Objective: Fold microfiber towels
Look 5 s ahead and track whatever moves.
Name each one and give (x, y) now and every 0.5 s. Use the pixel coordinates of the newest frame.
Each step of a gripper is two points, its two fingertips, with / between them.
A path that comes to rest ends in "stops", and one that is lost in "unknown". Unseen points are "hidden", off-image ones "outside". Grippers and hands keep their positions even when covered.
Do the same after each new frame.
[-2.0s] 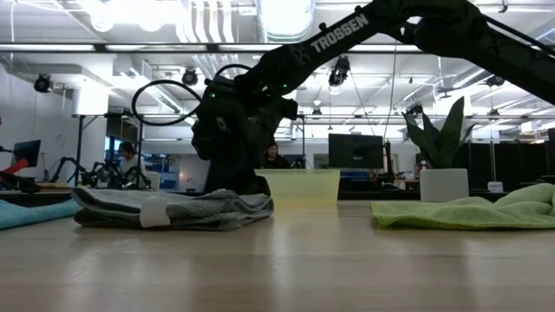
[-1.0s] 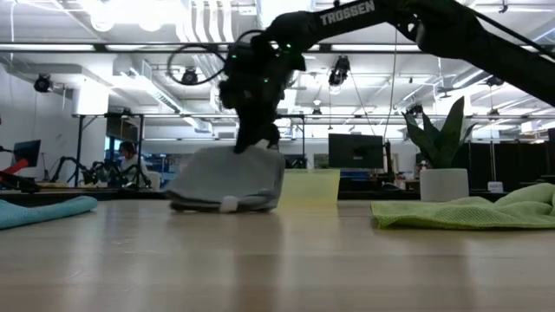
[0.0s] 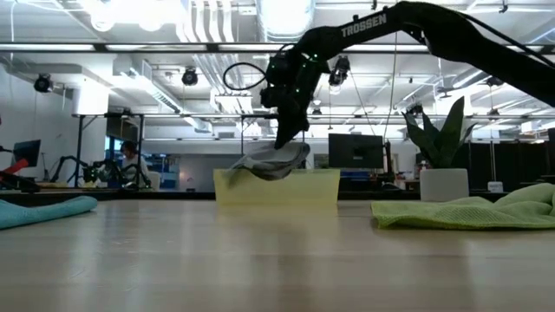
grey microfiber towel: (267, 166) (265, 179) (267, 181) (269, 184) (268, 182) (270, 187) stops
robot's right gripper: (277, 149)/(277, 149) (275, 167)/(275, 167) (266, 166)/(266, 166) (268, 173)/(268, 173) (261, 165)/(261, 164) (259, 158)/(260, 157) (262, 168)/(262, 168) (262, 177)/(263, 177) (255, 174)/(255, 174) (250, 179)/(251, 179) (280, 107)/(280, 107)

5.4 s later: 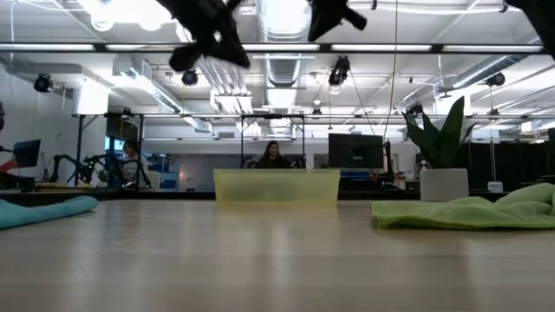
robot's left gripper: (248, 70)/(249, 70) (262, 118)/(262, 118) (260, 159)/(260, 159) (246, 178)/(246, 178) (245, 185)/(245, 185) (248, 196)/(248, 196) (250, 196)/(250, 196) (250, 182)/(250, 182) (247, 195)/(247, 195) (252, 199)/(252, 199) (245, 198)/(245, 198)
robot's right gripper: (309, 41)/(309, 41) (319, 33)/(319, 33) (313, 34)/(313, 34) stops

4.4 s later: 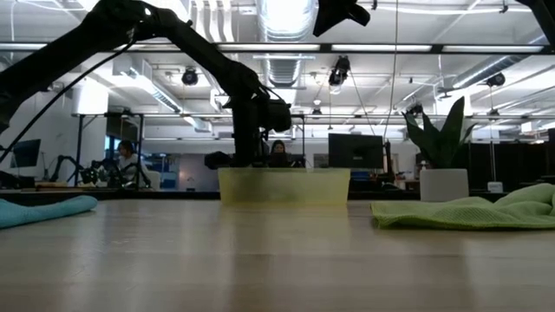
grey microfiber towel: (272, 190) (272, 190) (271, 191) (270, 192) (267, 195) (265, 197) stops
robot's left gripper: (251, 200)/(251, 200) (245, 199)/(245, 199) (250, 189)/(250, 189) (249, 195)/(249, 195) (252, 195)/(252, 195) (256, 196)/(256, 196) (271, 174)/(271, 174) (284, 188)/(284, 188) (287, 190)/(287, 190) (286, 192)/(286, 192) (285, 184)/(285, 184)
robot's right gripper: (314, 36)/(314, 36) (313, 35)/(313, 35) (312, 34)/(312, 35) (312, 37)/(312, 37) (310, 44)/(310, 44) stops

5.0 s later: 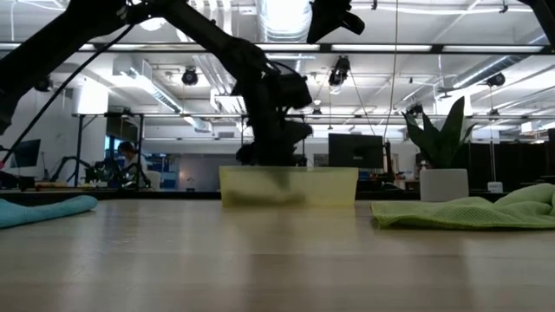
translucent yellow bin: (289, 186) (289, 186) (289, 186) (288, 186) (284, 186) (276, 185) stops
robot's left gripper: (285, 184)/(285, 184) (289, 169)/(289, 169) (285, 124)/(285, 124) (300, 158)/(300, 158) (287, 186)/(287, 186) (269, 187)/(269, 187) (277, 153)/(277, 153) (252, 125)/(252, 125) (207, 61)/(207, 61) (92, 75)/(94, 73) outside
robot's right gripper: (308, 44)/(308, 44) (309, 43)/(309, 43) (315, 42)/(315, 42) (316, 45)/(316, 45) (319, 46)/(319, 46) (319, 45)/(319, 45) (320, 42)/(320, 42) (328, 24)/(328, 24) (315, 17)/(315, 17) (304, 20)/(304, 21) (310, 10)/(310, 10)

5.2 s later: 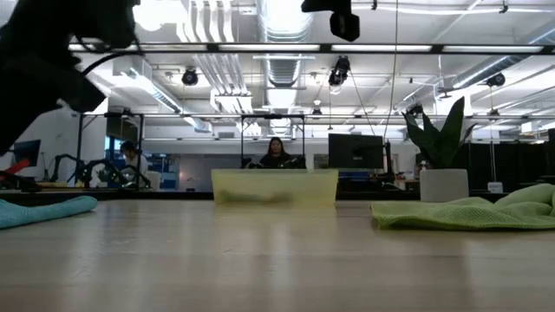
teal microfiber towel: (38, 211) (38, 211) (37, 211) (34, 208) (55, 163) (205, 163) (259, 131) (281, 87) (296, 53) (299, 35) (284, 31)
robot's left gripper: outside outside outside outside (66, 111)/(66, 111) (224, 58)/(224, 58) (289, 10)/(289, 9) outside outside outside outside
robot's right gripper: (300, 9)/(300, 9) (285, 9)/(285, 9) (281, 5)/(281, 5) (282, 1)/(282, 1) (288, 8)/(288, 9) (306, 12)/(306, 13) outside outside/(336, 20) (331, 14)/(340, 22) (341, 38)/(343, 39) outside

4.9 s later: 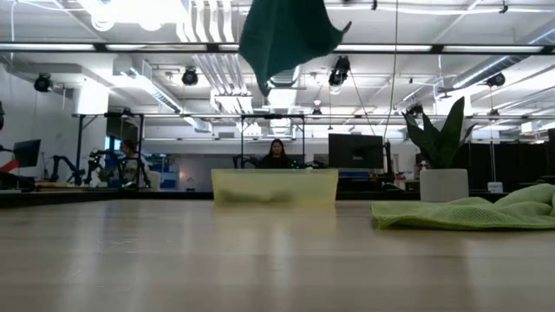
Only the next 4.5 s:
teal microfiber towel: (286, 33) (274, 23) (277, 19) (265, 13) (259, 19) (248, 14) (241, 9) (262, 10) (246, 10) (255, 10)
robot's right gripper: outside outside (328, 4)/(319, 3) (330, 11)/(325, 8) outside outside outside outside outside outside

